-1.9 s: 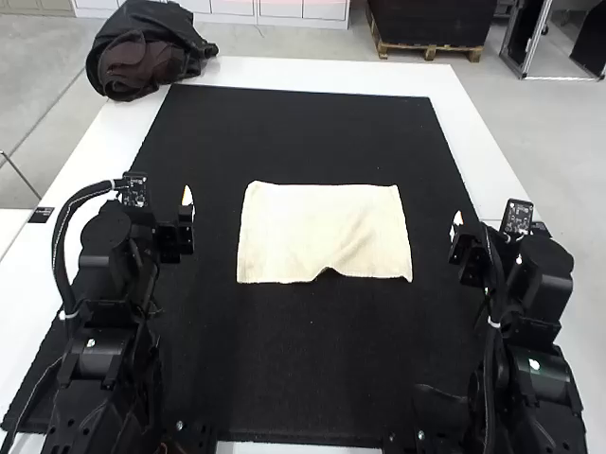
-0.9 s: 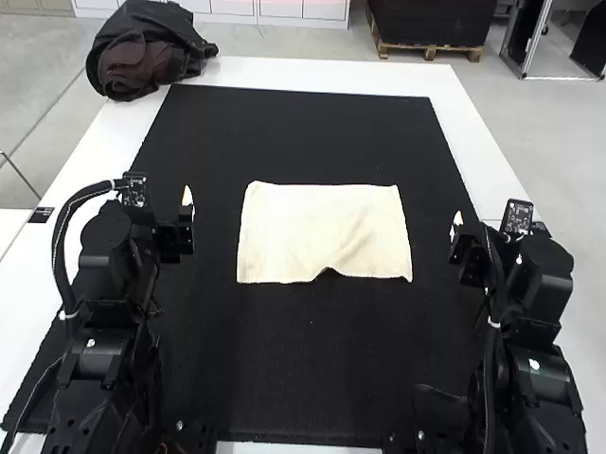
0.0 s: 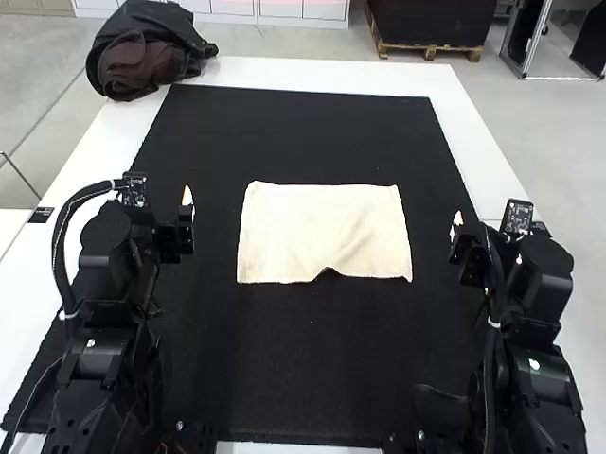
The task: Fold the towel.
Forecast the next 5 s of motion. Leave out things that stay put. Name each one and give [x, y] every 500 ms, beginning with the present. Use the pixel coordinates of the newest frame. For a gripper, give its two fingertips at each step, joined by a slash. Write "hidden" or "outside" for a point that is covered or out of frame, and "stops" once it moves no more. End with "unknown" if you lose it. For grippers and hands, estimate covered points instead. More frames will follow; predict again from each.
robot's left gripper: [137, 192]/[186, 191] [137, 192]/[186, 191] [137, 192]/[186, 191] [137, 192]/[186, 191] [137, 192]/[186, 191] [137, 192]/[186, 191] [126, 160]/[180, 165] [105, 56]/[166, 61] [155, 109]/[198, 112] [202, 169]/[238, 173] [212, 184]/[246, 186]
robot's right gripper: [461, 213]/[510, 218] [461, 213]/[510, 218] [461, 213]/[510, 218] [461, 213]/[510, 218] [461, 213]/[509, 218] [459, 214]/[508, 217] [460, 206]/[511, 193] [486, 108]/[547, 96] [456, 132]/[497, 138] [450, 163]/[490, 169] [422, 177]/[458, 179]

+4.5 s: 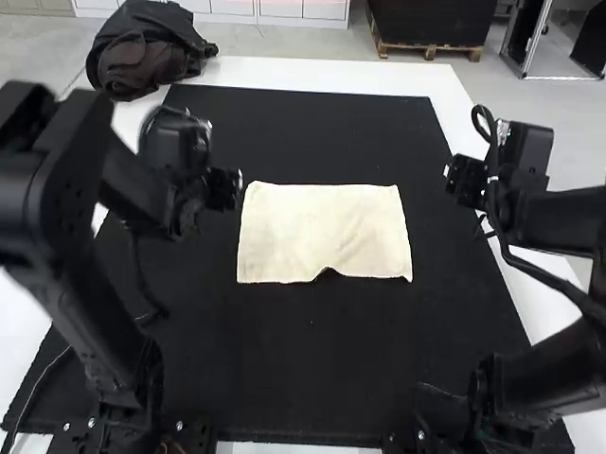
robot's left gripper: [202, 169]/[238, 173] [212, 184]/[246, 186] [220, 186]/[253, 189] [225, 188]/[256, 190] [226, 191]/[257, 193] [230, 193]/[261, 195] [233, 194]/[263, 197] [238, 199]/[256, 201] [249, 199]/[249, 199] [249, 189]/[249, 189] [250, 173]/[250, 173]
robot's right gripper: [450, 163]/[490, 169] [422, 177]/[458, 179] [410, 188]/[444, 189] [397, 189]/[428, 184] [391, 198]/[421, 192] [389, 197]/[419, 190] [389, 198]/[418, 190] [392, 201]/[405, 197] [396, 200]/[396, 200] [400, 189]/[400, 189] [409, 186]/[409, 186]

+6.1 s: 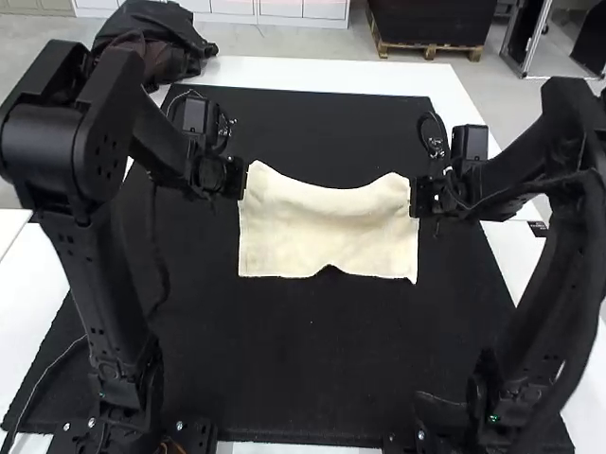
cream towel: [328, 226] [328, 232] [329, 239] [329, 247] stops
robot's left gripper: [244, 178]/[244, 178] [241, 188]/[241, 188] [240, 214]/[240, 214] [238, 226]/[238, 226] [233, 235]/[242, 236] [214, 229]/[248, 234] [202, 213]/[237, 215] [200, 198]/[236, 200] [199, 195]/[236, 196] [192, 193]/[229, 193] [181, 193]/[219, 191]
robot's right gripper: [411, 188]/[411, 188] [414, 200]/[414, 200] [425, 222]/[425, 222] [421, 244]/[421, 244] [416, 255]/[420, 255] [411, 248]/[439, 244] [411, 239]/[442, 234] [407, 245]/[436, 242] [398, 246]/[426, 241] [411, 243]/[411, 243] [412, 233]/[412, 233]

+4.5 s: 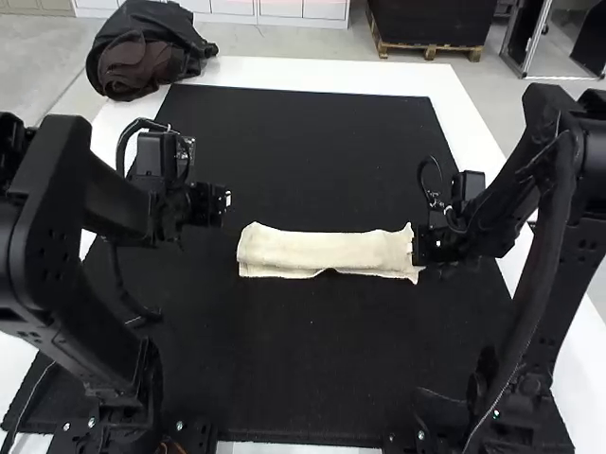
cream towel: [328, 253] [329, 250] [323, 249] [316, 247] [306, 245] [298, 244] [291, 245] [285, 246] [280, 247] [276, 250] [275, 251]
robot's left gripper: [191, 192]/[228, 192] [181, 193]/[219, 191] [181, 195]/[219, 193] [181, 195]/[219, 193] [181, 200]/[219, 198] [175, 193]/[213, 189] [157, 191]/[197, 185] [153, 196]/[192, 190] stops
robot's right gripper: [411, 243]/[411, 243] [412, 232]/[412, 232] [402, 208]/[402, 208] [364, 212]/[364, 212] [335, 204]/[335, 204] [310, 203]/[310, 203] [284, 205]/[284, 205] [265, 206]/[265, 206] [252, 208]/[252, 208] [236, 205]/[255, 198] [268, 165]/[268, 165]

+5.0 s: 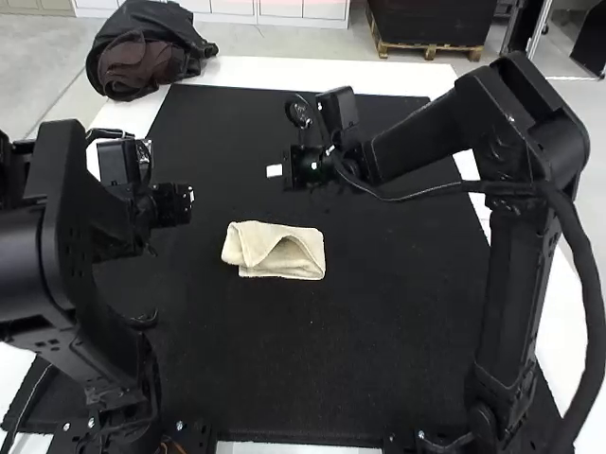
robot's left gripper: [149, 196]/[189, 189] [149, 196]/[189, 189] [149, 191]/[189, 184] [151, 194]/[190, 187] [152, 195]/[191, 188] [144, 148]/[185, 142] [155, 67]/[200, 61] [158, 20]/[206, 14] [132, 38]/[187, 39] [105, 51]/[173, 67] [127, 146]/[183, 151]
robot's right gripper: [268, 165]/[268, 165] [279, 208]/[279, 208] [283, 222]/[283, 222] [278, 242]/[278, 242] [272, 250]/[272, 250] [290, 159]/[290, 159] [377, 30]/[377, 30] [454, 41]/[454, 41] [493, 62]/[507, 58] [524, 61]/[585, 74] [485, 163]/[538, 177]

